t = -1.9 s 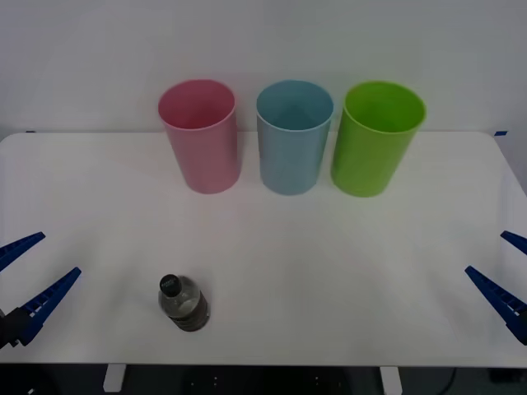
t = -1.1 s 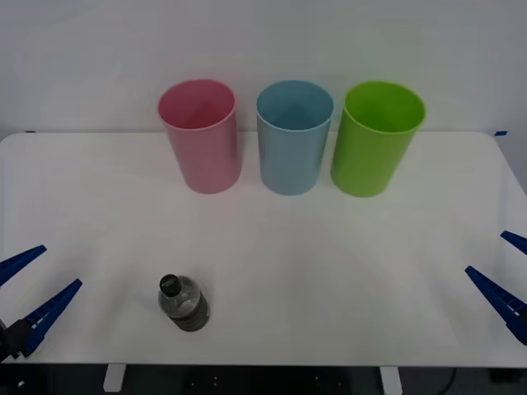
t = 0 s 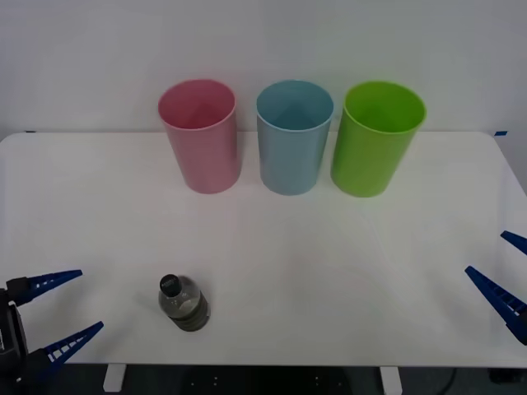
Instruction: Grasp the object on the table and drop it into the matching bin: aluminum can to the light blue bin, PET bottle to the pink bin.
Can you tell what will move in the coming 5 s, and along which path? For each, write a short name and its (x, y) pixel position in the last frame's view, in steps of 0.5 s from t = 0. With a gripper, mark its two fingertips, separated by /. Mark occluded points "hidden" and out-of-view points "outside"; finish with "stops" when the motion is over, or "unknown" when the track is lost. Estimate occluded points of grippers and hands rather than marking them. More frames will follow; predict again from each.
PET bottle with black cap: (184, 304) (184, 304) (184, 304) (184, 304) (184, 304) (184, 304) (183, 302) (181, 298) (172, 295) (151, 284) (121, 253)
robot's left gripper: (99, 320)/(78, 274) (120, 331)/(107, 279) (143, 328)/(131, 277) (160, 331)/(149, 278) (174, 328)/(164, 275) (191, 323)/(179, 271) (198, 321)/(186, 269) (194, 302)/(190, 285) (187, 297)/(184, 288) (165, 282)/(160, 274) (137, 250)/(131, 244)

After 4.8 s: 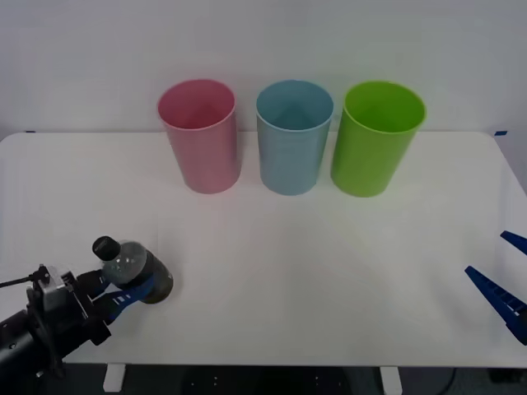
PET bottle with black cap: (135, 270) (100, 227) (79, 170) (63, 114) (89, 80) (125, 57) (159, 51) (177, 78) (195, 105) (204, 133) (203, 150)
robot's left gripper: (149, 267)/(144, 260) (116, 221)/(110, 217) (92, 172)/(86, 168) (80, 114)/(74, 110) (107, 79)/(100, 76) (140, 58)/(133, 55) (173, 48)/(166, 45) (186, 46)/(179, 43) (204, 51)/(169, 34) (195, 60)/(157, 44) (147, 87)/(110, 71)

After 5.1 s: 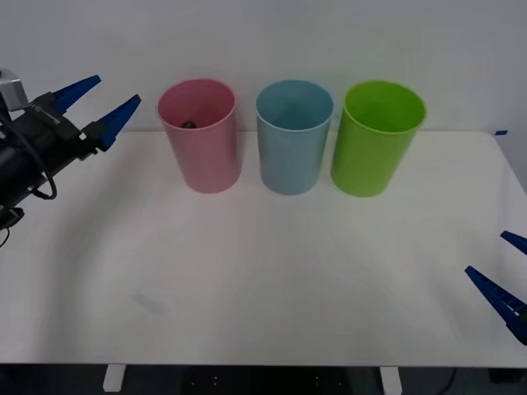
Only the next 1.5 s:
robot's left gripper: (132, 97)/(96, 79) (95, 149)/(55, 123) (61, 203)/(20, 171) (31, 258)/outside

